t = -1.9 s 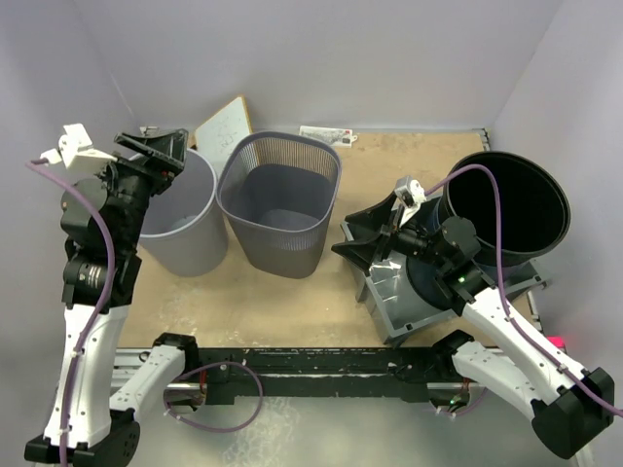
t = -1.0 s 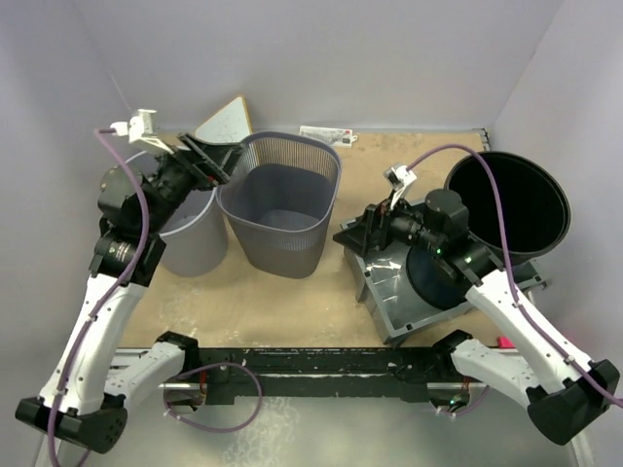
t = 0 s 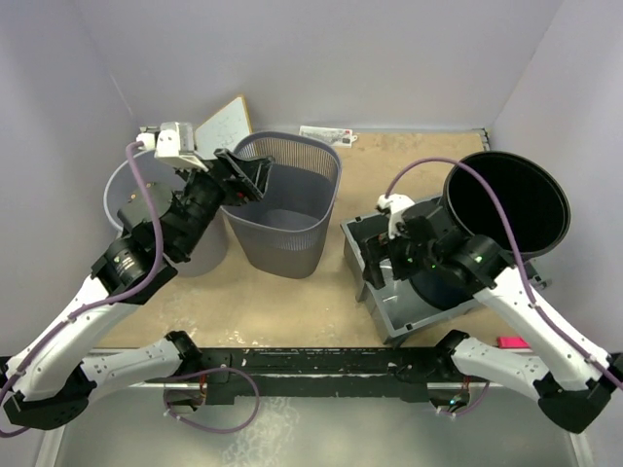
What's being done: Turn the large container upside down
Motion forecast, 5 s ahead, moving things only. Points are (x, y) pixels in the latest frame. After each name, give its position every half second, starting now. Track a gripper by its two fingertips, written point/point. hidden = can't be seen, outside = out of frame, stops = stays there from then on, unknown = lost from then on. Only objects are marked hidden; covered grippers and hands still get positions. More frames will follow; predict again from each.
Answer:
gray plastic crate: (438, 266) (438, 266) (438, 262) (438, 259) (422, 247) (418, 241) (419, 240) (419, 240) (419, 240) (418, 234) (419, 221)
black and blue nested buckets: (488, 227) (488, 227) (486, 221) (485, 215) (461, 196) (455, 189) (456, 189) (456, 189) (456, 189) (453, 182) (449, 168)
robot's left gripper: (239, 156)/(271, 156) (234, 164)/(266, 162) (235, 164)/(267, 163) (232, 167)/(264, 165) (231, 168)/(264, 166) (237, 169)/(270, 167) (238, 169)/(271, 167) (239, 169)/(272, 167) (245, 168)/(278, 167) stops
robot's right gripper: (365, 274)/(396, 258) (353, 280)/(376, 267) (362, 276)/(373, 269) (364, 277)/(370, 269) (363, 279)/(366, 269) (380, 284)/(391, 259) (372, 254)/(403, 233) (420, 277)/(457, 281) (430, 288)/(459, 301) (449, 290)/(454, 293) (455, 249)/(460, 251)

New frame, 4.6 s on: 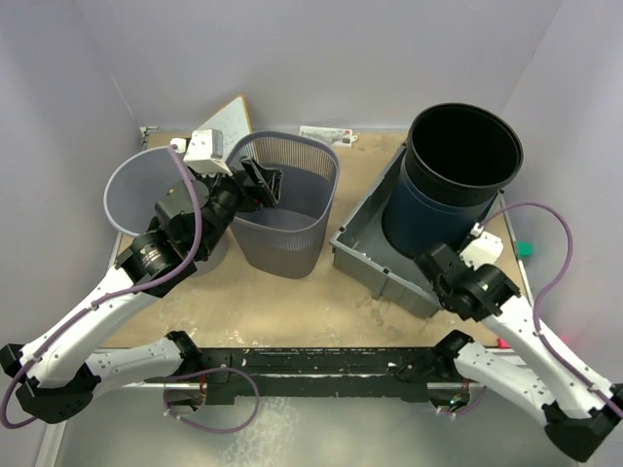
gray slotted square wastebasket: (279, 204) (279, 204) (279, 204) (279, 204) (279, 204) (279, 204) (279, 204) (279, 204) (279, 204) (313, 212) (365, 240)
gray plastic crate: (418, 232) (419, 217) (421, 204) (421, 204) (422, 204) (434, 202) (470, 197) stops
black and blue nested buckets: (452, 179) (448, 163) (445, 151) (445, 151) (446, 151) (455, 149) (483, 141) stops
robot's left gripper: (247, 170)/(280, 169) (246, 170)/(279, 169) (240, 173)/(273, 172) (232, 173)/(266, 172) (228, 172)/(262, 170) (228, 172)/(262, 169) (234, 172)/(268, 171) (282, 164)/(317, 168) (326, 200)/(342, 206) (355, 207)/(357, 208) (368, 204)/(369, 204)
robot's right gripper: (450, 283)/(455, 285) (457, 244)/(469, 248) (466, 225)/(493, 235) (382, 226)/(409, 224) (352, 207)/(381, 211) (382, 212)/(409, 220) (419, 214)/(451, 218) (405, 191)/(438, 190) (420, 199)/(456, 199) (431, 200)/(467, 201) (460, 198)/(500, 205)

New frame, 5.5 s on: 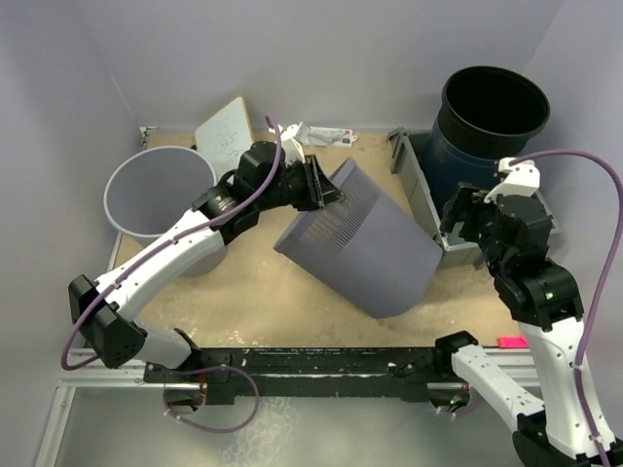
gray slotted square wastebasket: (360, 240) (355, 253) (355, 252) (353, 248) (350, 245) (349, 234) (352, 224) (351, 223) (349, 220) (336, 200) (318, 161)
robot's left gripper: (338, 196)/(343, 195) (308, 203)/(330, 207) (296, 195)/(320, 198) (288, 204)/(298, 205) (281, 209)/(288, 210) (271, 205)/(278, 205) (283, 210)/(290, 211) (284, 207)/(298, 209) (263, 183)/(284, 184) (259, 189)/(283, 189) (234, 185)/(260, 183)
robot's right gripper: (448, 203)/(487, 208) (411, 232)/(442, 240) (416, 254)/(446, 264) (397, 261)/(421, 272) (394, 257)/(415, 267) (392, 233)/(411, 238) (372, 195)/(383, 194) (365, 185)/(381, 185) (400, 248)/(430, 233) (351, 234)/(373, 229) (332, 194)/(358, 197)

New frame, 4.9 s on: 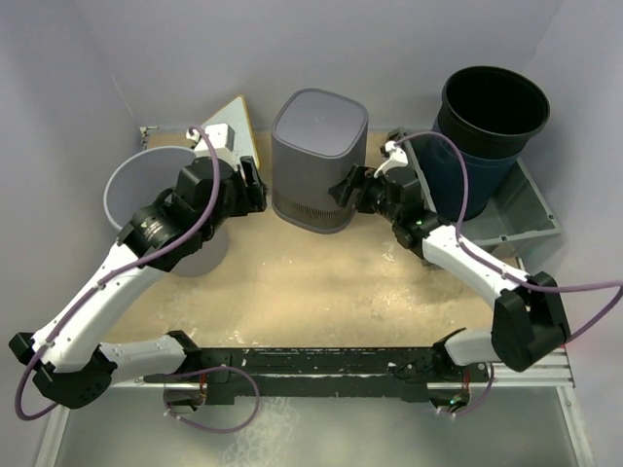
light gray round bin: (170, 211) (170, 211) (170, 211) (171, 212) (241, 222) (291, 236) (318, 248) (324, 250) (325, 245) (323, 246) (310, 267)
robot's left gripper: (239, 189)/(265, 187) (175, 183)/(206, 171) (182, 194)/(214, 185) (214, 197)/(224, 196) (245, 195)/(247, 195) (281, 204)/(282, 204) (280, 223)/(286, 221) (260, 225)/(277, 224) (278, 236)/(283, 236) (276, 229)/(279, 229) (260, 218)/(264, 218)
robot's right gripper: (331, 189)/(357, 193) (331, 202)/(358, 205) (333, 179)/(362, 181) (373, 220)/(404, 220) (381, 227)/(414, 228) (386, 216)/(419, 218) (386, 222)/(419, 224) (364, 243)/(393, 247) (362, 256)/(387, 264) (360, 256)/(383, 259) (353, 238)/(371, 234)

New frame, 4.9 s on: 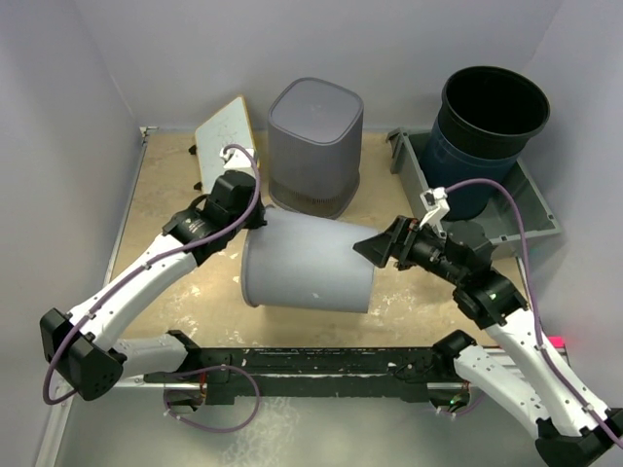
light gray round bin: (308, 261) (316, 286) (314, 311) (330, 343) (349, 377) (350, 384) (349, 386) (349, 386) (346, 375) (345, 358) (339, 338)
robot's left gripper: (263, 213)/(267, 213) (274, 244)/(277, 245) (286, 240)/(289, 240) (292, 223)/(295, 223) (281, 197)/(286, 196) (282, 215)/(288, 215) (286, 265)/(291, 267) (291, 265)/(296, 267) (291, 265)/(297, 266) (292, 264)/(298, 265) (289, 258)/(295, 259)
robot's right gripper: (354, 246)/(373, 244) (343, 230)/(353, 221) (322, 249)/(328, 240) (300, 273)/(308, 259) (312, 283)/(331, 268) (329, 279)/(352, 258) (349, 331)/(358, 307) (352, 317)/(353, 314) (356, 302)/(356, 302) (376, 278)/(376, 278) (393, 273)/(393, 273)

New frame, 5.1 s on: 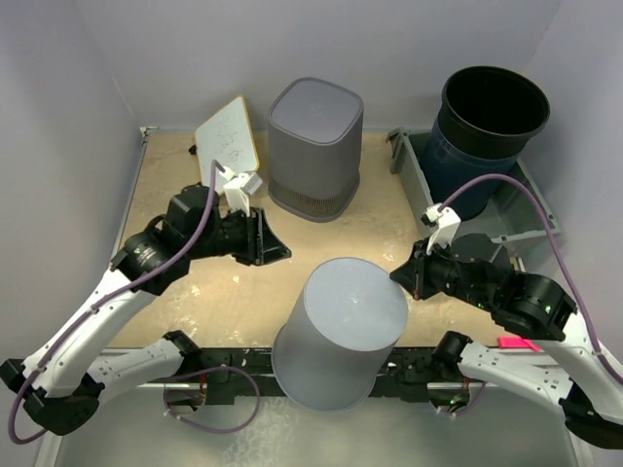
light gray round bin: (338, 334) (338, 337) (340, 325) (331, 304) (272, 295) (247, 267) (231, 248) (230, 240) (238, 232) (269, 236) (326, 235)
robot's left gripper: (284, 251)/(290, 252) (260, 231)/(266, 233) (269, 234)/(276, 235) (271, 235)/(277, 236) (274, 247)/(280, 248) (258, 247)/(263, 247) (180, 222)/(194, 214) (168, 255)/(187, 238) (211, 243)/(215, 240) (249, 246)/(251, 245) (302, 242)/(303, 242)
robot's right gripper: (391, 273)/(391, 273) (379, 274)/(379, 274) (396, 262)/(396, 262) (410, 276)/(410, 276) (339, 272)/(339, 272) (291, 272)/(291, 272) (309, 265)/(332, 256) (315, 266)/(342, 256) (319, 271)/(345, 261) (333, 238)/(364, 230) (384, 209)/(416, 218)

